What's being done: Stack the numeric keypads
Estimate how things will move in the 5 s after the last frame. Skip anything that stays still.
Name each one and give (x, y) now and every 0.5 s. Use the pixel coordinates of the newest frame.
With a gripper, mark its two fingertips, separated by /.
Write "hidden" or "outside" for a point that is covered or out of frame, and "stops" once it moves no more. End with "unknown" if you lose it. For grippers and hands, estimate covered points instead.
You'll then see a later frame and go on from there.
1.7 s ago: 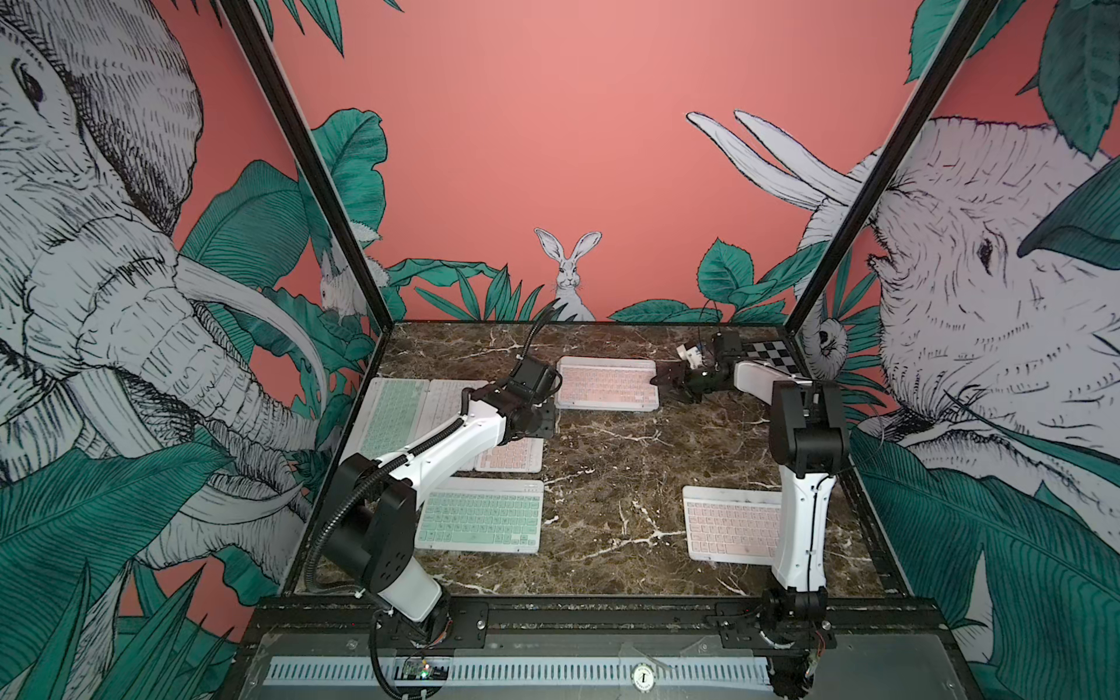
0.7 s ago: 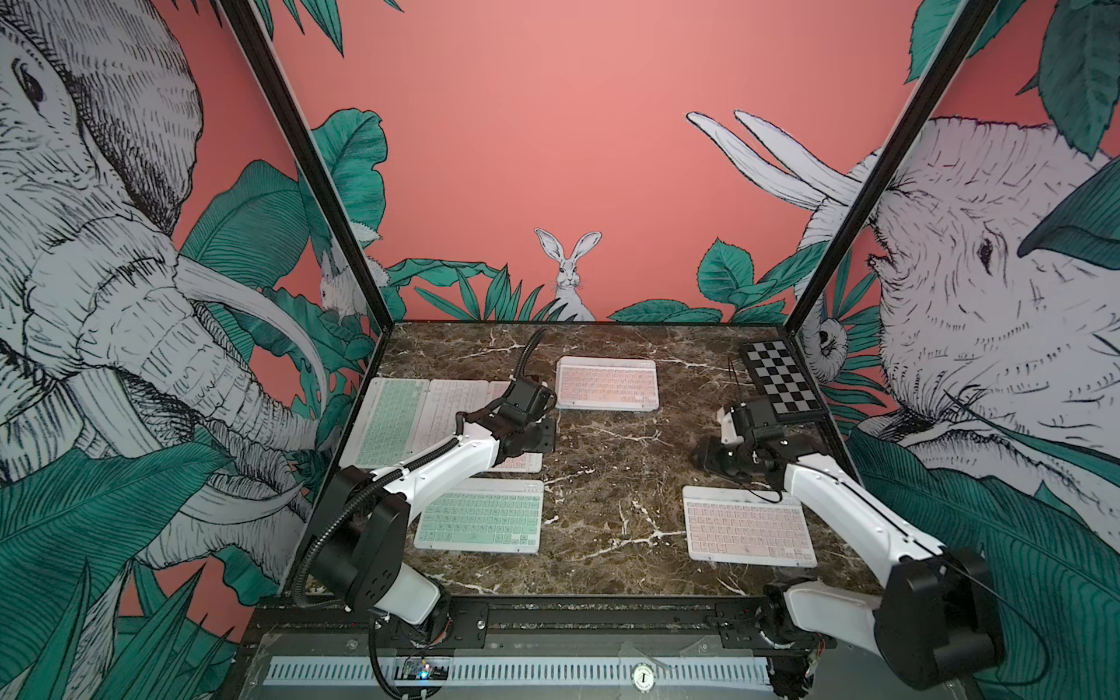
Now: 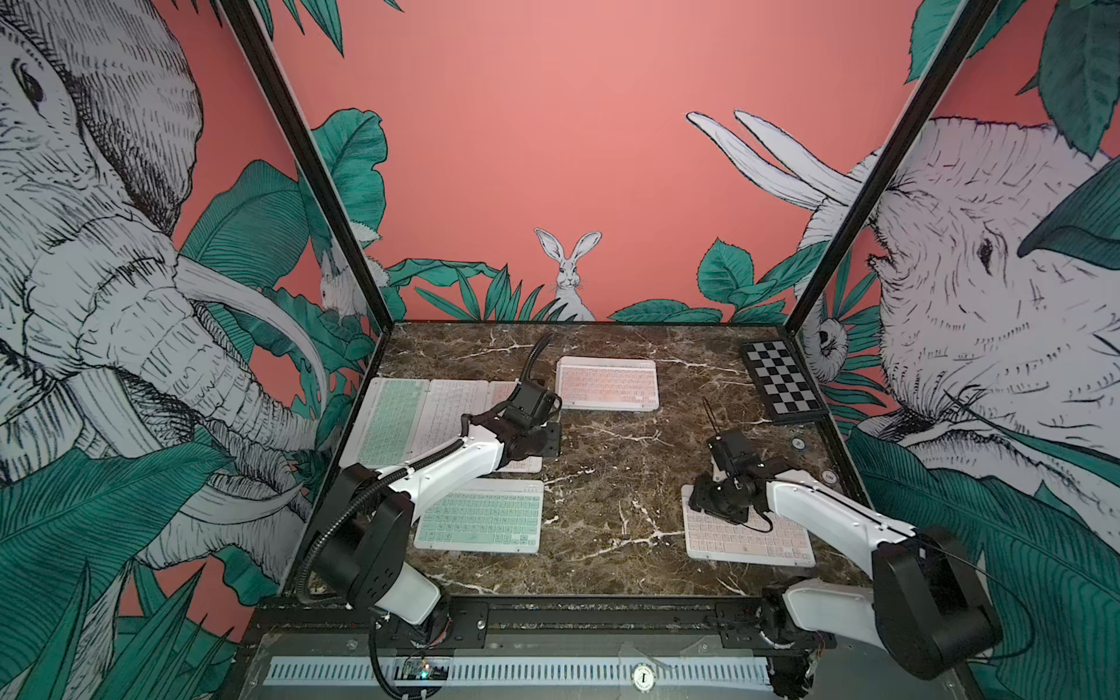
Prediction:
pink keyboard: (745, 525) (716, 507) (687, 489) (675, 481) (675, 481) (672, 482) (652, 486) (639, 488) (636, 488) (624, 485) (621, 485)
robot's left gripper: (537, 438)/(558, 439) (535, 438)/(557, 439) (536, 441)/(557, 443) (545, 446)/(567, 449) (551, 447)/(572, 450) (551, 448)/(572, 451) (555, 457)/(576, 462) (557, 478)/(578, 483) stops
robot's right gripper: (690, 503)/(713, 511) (656, 476)/(677, 482) (625, 456)/(645, 462) (666, 452)/(687, 460) (705, 467)/(728, 477) (702, 471)/(725, 481) (669, 465)/(690, 474) (681, 476)/(703, 486) (673, 492)/(696, 502) (657, 487)/(679, 495) (661, 479)/(684, 484)

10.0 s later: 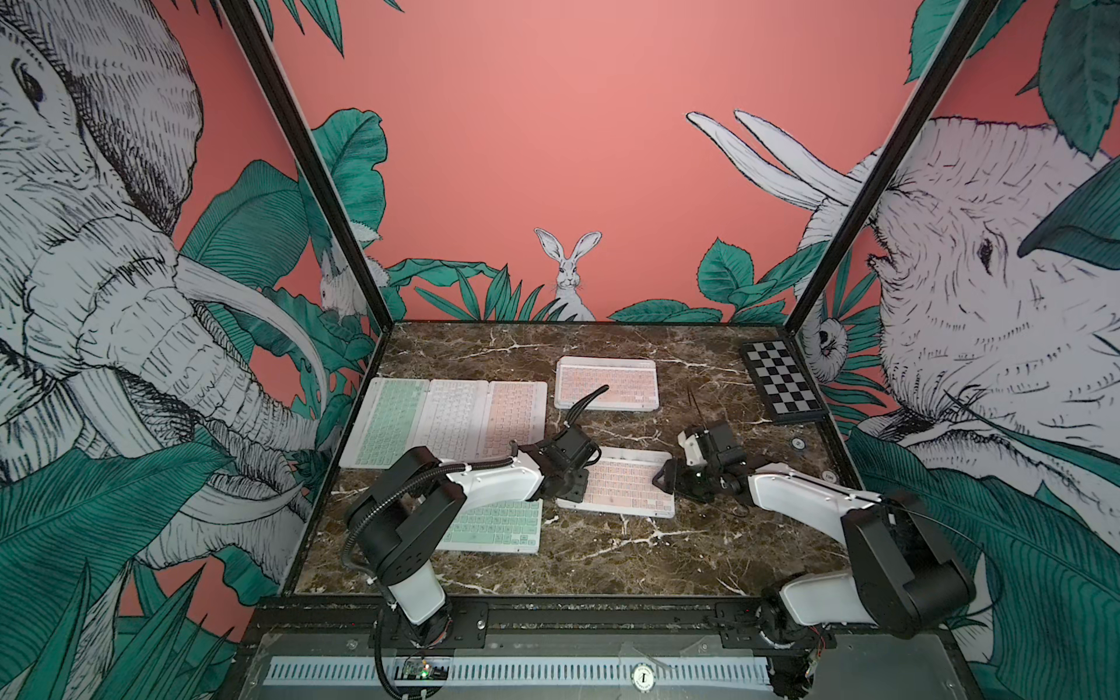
pink keyboard: (616, 483) (615, 481) (614, 480) (616, 482) (616, 483) (618, 485) (629, 485) (637, 488) (636, 487) (635, 475) (622, 430)
robot's left gripper: (561, 482)/(581, 487) (558, 481)/(578, 486) (558, 481)/(578, 486) (559, 481)/(578, 486) (561, 480)/(580, 486) (563, 480)/(581, 486) (570, 482)/(587, 488) (582, 489)/(599, 496) (577, 486)/(595, 493) (568, 473)/(587, 478) (547, 424)/(568, 426)
robot's right gripper: (652, 482)/(671, 489) (653, 476)/(667, 486) (655, 475)/(668, 485) (656, 478)/(669, 488) (657, 482)/(670, 492) (659, 485)/(671, 496) (659, 481)/(670, 491) (656, 484)/(667, 492) (658, 493)/(666, 498) (658, 477)/(660, 478) (640, 419)/(641, 421)

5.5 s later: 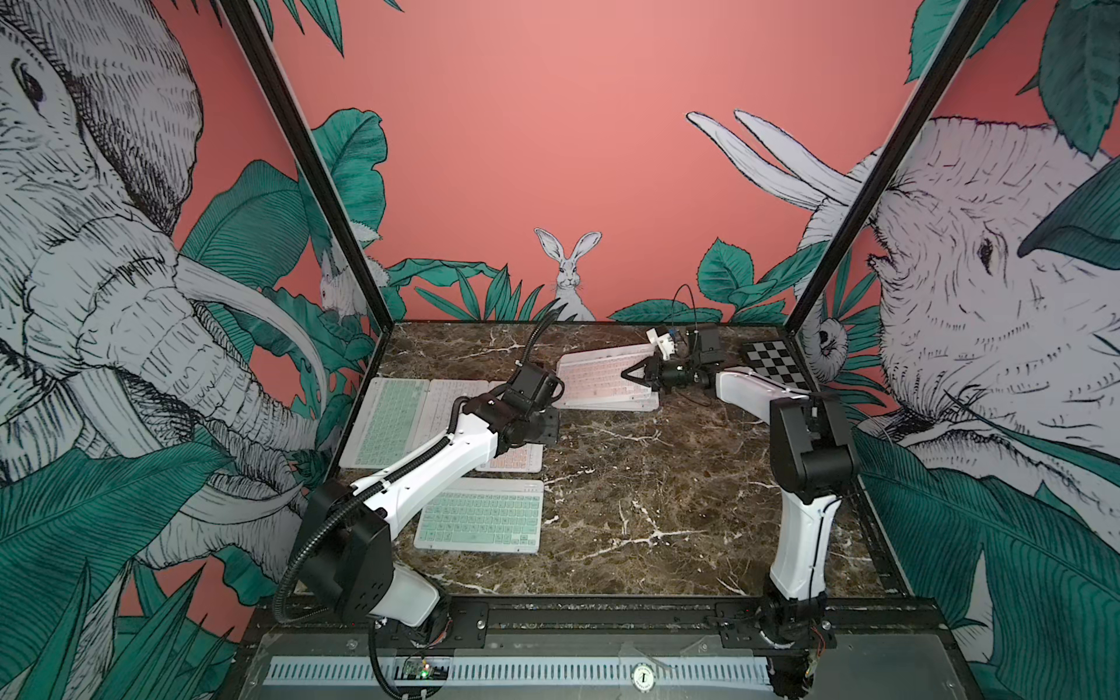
robot's left gripper: (530, 423)/(553, 425) (529, 429)/(551, 430) (531, 433)/(552, 434) (532, 436)/(554, 437) (533, 435)/(554, 437) (534, 434)/(555, 436) (535, 436)/(556, 437) (535, 438)/(556, 439) (528, 445)/(550, 447) (506, 503)/(528, 504) (524, 513)/(545, 515)
robot's right gripper: (622, 374)/(623, 375) (623, 365)/(624, 366) (632, 369)/(632, 371) (633, 374)/(636, 378) (638, 378)/(644, 385) (643, 376)/(652, 384) (649, 377)/(661, 384) (643, 377)/(656, 384) (650, 376)/(665, 382) (652, 405)/(668, 412) (644, 414)/(660, 420)

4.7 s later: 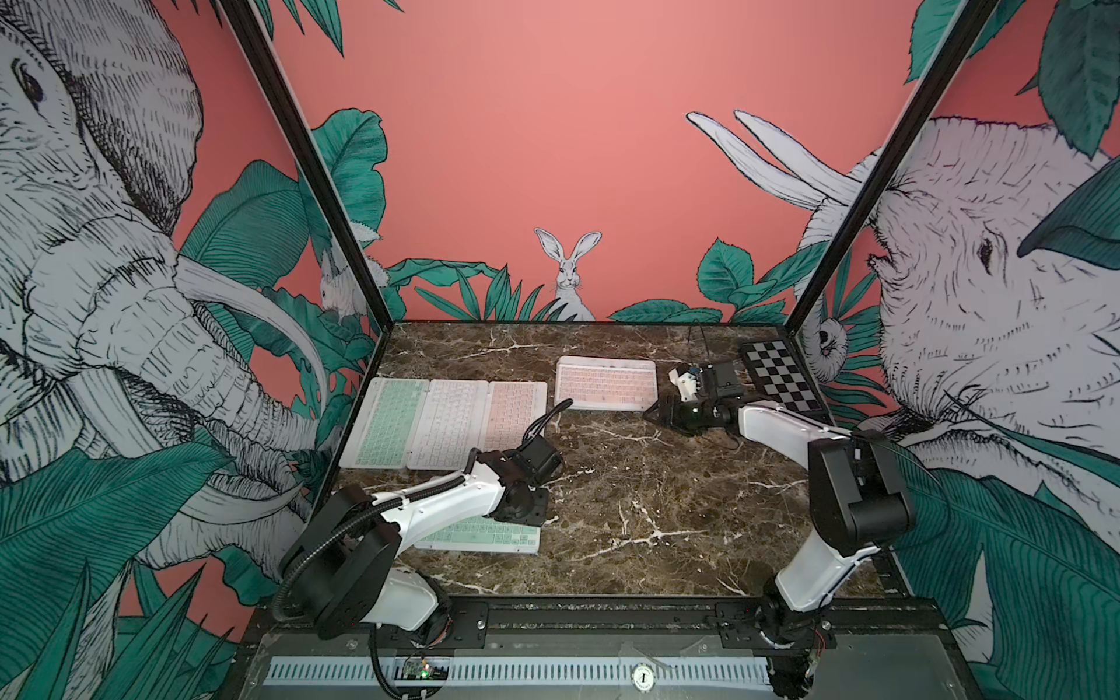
mint green keyboard: (479, 516) (487, 514) (537, 509) (581, 509) (581, 509) (584, 510) (597, 509) stops
robot's left gripper: (514, 511)/(536, 514) (533, 510)/(554, 514) (582, 506)/(603, 512) (627, 504)/(646, 509) (532, 494)/(555, 493) (520, 516)/(542, 517) (538, 513)/(559, 516) stops
robot's right gripper: (644, 416)/(660, 422) (643, 415)/(658, 421) (649, 415)/(663, 421) (672, 410)/(687, 415) (659, 466)/(681, 468) (652, 495)/(675, 495) (648, 502)/(671, 502) (648, 513)/(671, 513) (641, 514)/(665, 515) (640, 512)/(663, 514) (643, 505)/(662, 511)

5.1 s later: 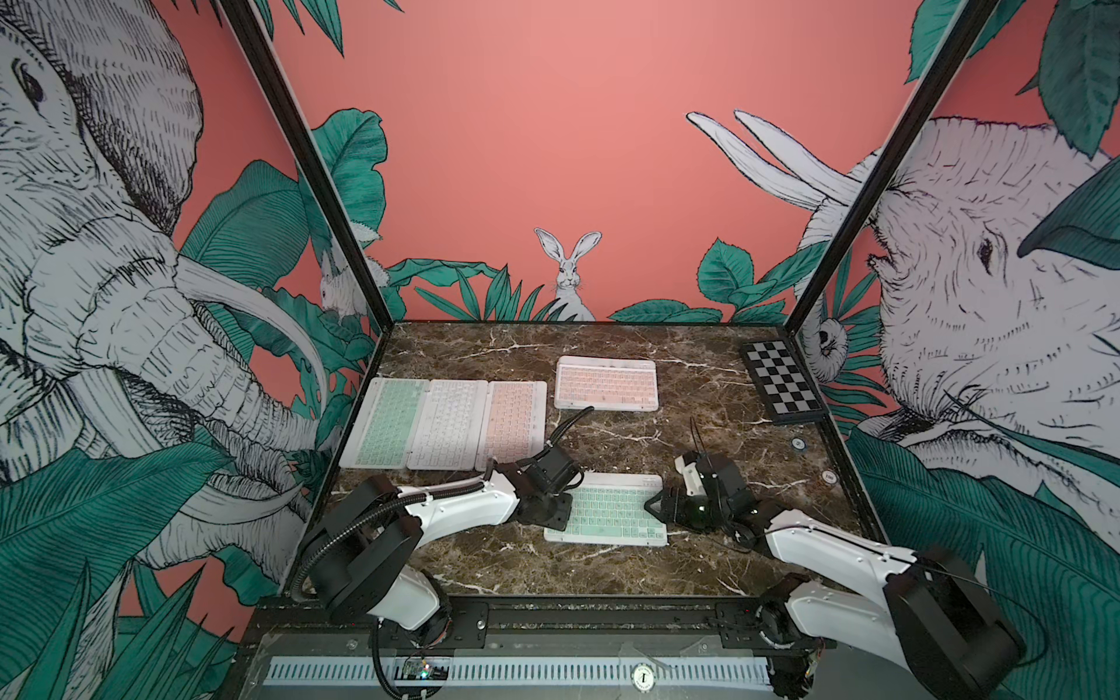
robot's left gripper: (546, 514)/(566, 519) (546, 514)/(566, 518) (546, 513)/(565, 519) (546, 513)/(565, 519) (546, 513)/(565, 521) (547, 514)/(565, 521) (547, 513)/(566, 520) (547, 513)/(566, 522) (554, 520)/(573, 529) (551, 516)/(571, 524) (519, 467)/(543, 470)
robot's right gripper: (644, 506)/(662, 513) (647, 511)/(663, 518) (647, 510)/(663, 517) (648, 514)/(664, 520) (649, 515)/(664, 521) (648, 514)/(663, 521) (649, 514)/(663, 520) (648, 516)/(662, 522) (644, 509)/(655, 513) (646, 511)/(648, 511) (646, 487)/(647, 487)

